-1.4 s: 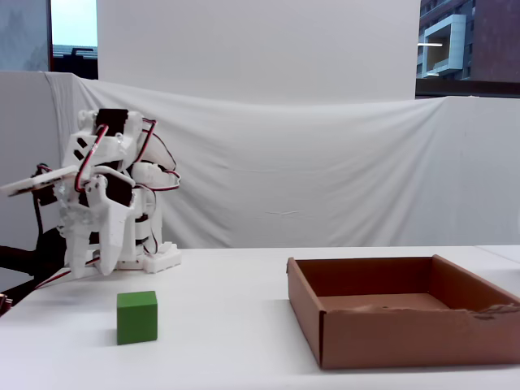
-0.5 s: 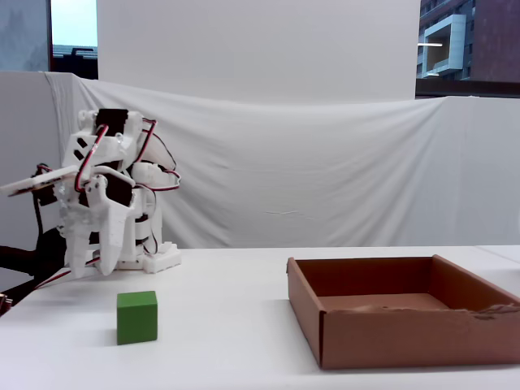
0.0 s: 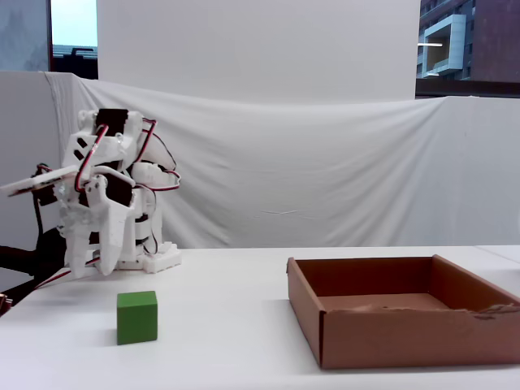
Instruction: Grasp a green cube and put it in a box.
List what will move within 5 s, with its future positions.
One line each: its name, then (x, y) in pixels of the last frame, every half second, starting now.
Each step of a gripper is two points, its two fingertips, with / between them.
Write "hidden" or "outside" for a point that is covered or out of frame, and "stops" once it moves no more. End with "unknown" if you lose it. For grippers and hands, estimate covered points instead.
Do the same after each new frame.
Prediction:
white robot gripper: (78, 276)/(106, 274) (86, 276)/(121, 273) (94, 275)/(137, 273) (99, 278)/(146, 276) (98, 285)/(147, 284) (95, 289)/(151, 286) (94, 297)/(163, 292) (105, 309)/(177, 302) (110, 313)/(182, 306) (111, 313)/(174, 308) (112, 313)/(165, 311)

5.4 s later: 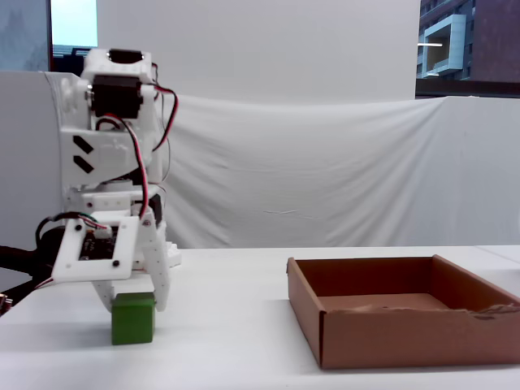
green cube: (133, 319) (130, 319) (142, 302) (172, 267) (215, 238) (253, 219) (281, 220) (306, 234) (318, 246) (322, 258) (326, 271)
white robot gripper: (114, 312)/(161, 310) (112, 312)/(158, 311) (122, 294)/(167, 292) (151, 260)/(196, 257) (194, 235)/(233, 229) (233, 218)/(267, 208) (262, 218)/(294, 206) (287, 232)/(319, 219) (300, 243)/(332, 231) (303, 255)/(335, 244) (307, 266)/(339, 257)

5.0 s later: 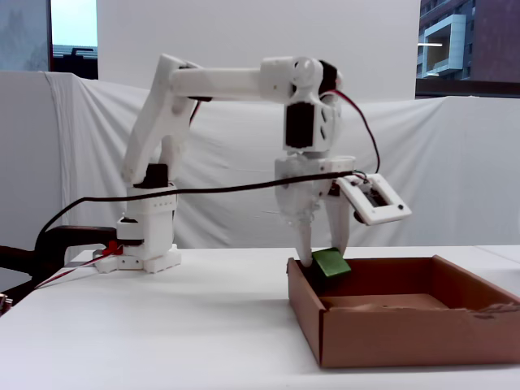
green cube: (326, 271) (332, 280) (338, 290) (343, 297) stops
white robot gripper: (307, 266)/(339, 257) (245, 246)/(285, 239) (183, 226)/(230, 221) (128, 217)/(178, 214) (101, 252)/(136, 253) (79, 274)/(105, 273) (76, 277)/(101, 275) stops

